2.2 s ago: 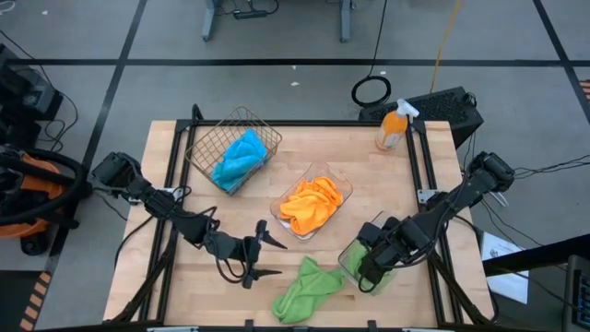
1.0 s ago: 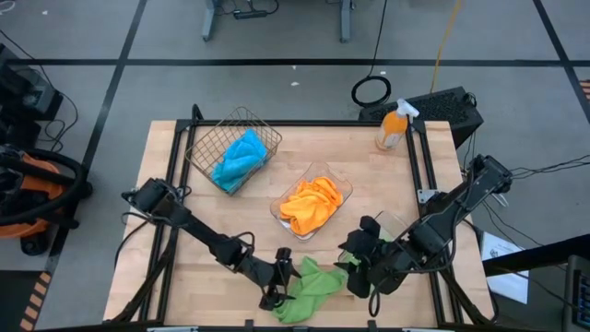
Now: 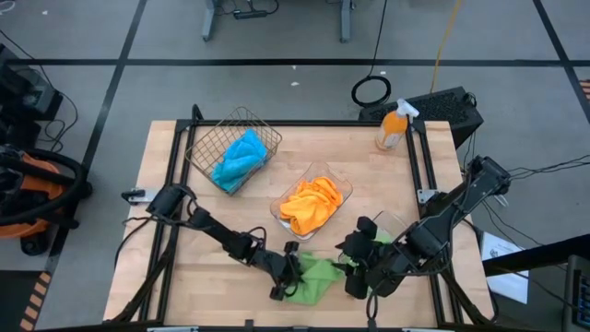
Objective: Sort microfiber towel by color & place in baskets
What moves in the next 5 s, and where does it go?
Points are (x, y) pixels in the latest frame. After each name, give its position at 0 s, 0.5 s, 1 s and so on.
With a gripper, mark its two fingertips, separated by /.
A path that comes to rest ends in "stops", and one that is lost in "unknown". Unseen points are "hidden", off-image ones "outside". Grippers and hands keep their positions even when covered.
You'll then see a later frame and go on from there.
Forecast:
green microfiber towel: (312, 279) (306, 263) (300, 247) (299, 238) (303, 242) (328, 247) (372, 266) (372, 261) stops
robot's left gripper: (304, 278)/(304, 280) (298, 271)/(297, 272) (295, 242)/(295, 243) (295, 246)/(295, 247) (292, 242)/(291, 252) (280, 231)/(281, 249) (278, 227)/(280, 244) (278, 227)/(280, 244) (278, 226)/(280, 243) (277, 225)/(280, 243) (276, 219)/(279, 236)
robot's right gripper: (332, 264)/(336, 248) (312, 290)/(312, 272) (300, 258)/(309, 233) (291, 261)/(294, 239) (294, 252)/(294, 250) (327, 253)/(327, 252) (379, 253)/(380, 252) (389, 250)/(390, 249) (389, 256)/(397, 245) (391, 256)/(396, 250) (391, 253)/(391, 253)

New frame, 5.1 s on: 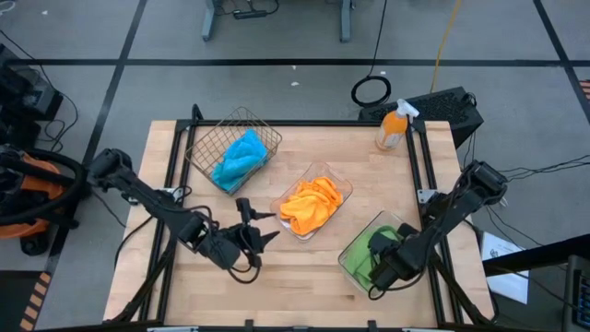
robot's left gripper: (276, 215)/(279, 232) (268, 197)/(269, 215) (265, 180)/(265, 189) (271, 181)/(271, 184) (266, 177)/(266, 178) (263, 182)/(263, 182) (254, 182)/(254, 183) (247, 183)/(247, 183) (242, 183)/(242, 183) (238, 182)/(238, 182) (236, 183)/(236, 183)
robot's right gripper: (391, 254)/(391, 254) (363, 237)/(363, 237) (356, 207)/(356, 207) (352, 203)/(352, 203) (355, 201)/(355, 201) (355, 200)/(355, 200) (355, 200)/(355, 200) (355, 198)/(355, 198) (358, 197)/(358, 197) (360, 194)/(360, 194) (364, 201)/(364, 201)

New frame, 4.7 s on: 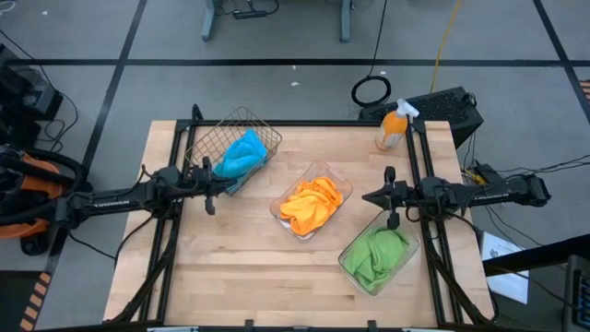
robot's left gripper: (237, 182)/(237, 182) (235, 183)/(235, 183) (235, 182)/(235, 182) (235, 183)/(235, 183) (234, 184)/(234, 184) (234, 195)/(234, 195) (230, 197)/(230, 197) (232, 196)/(232, 197) (232, 194)/(232, 195) (232, 196)/(232, 198) (232, 199)/(232, 199)

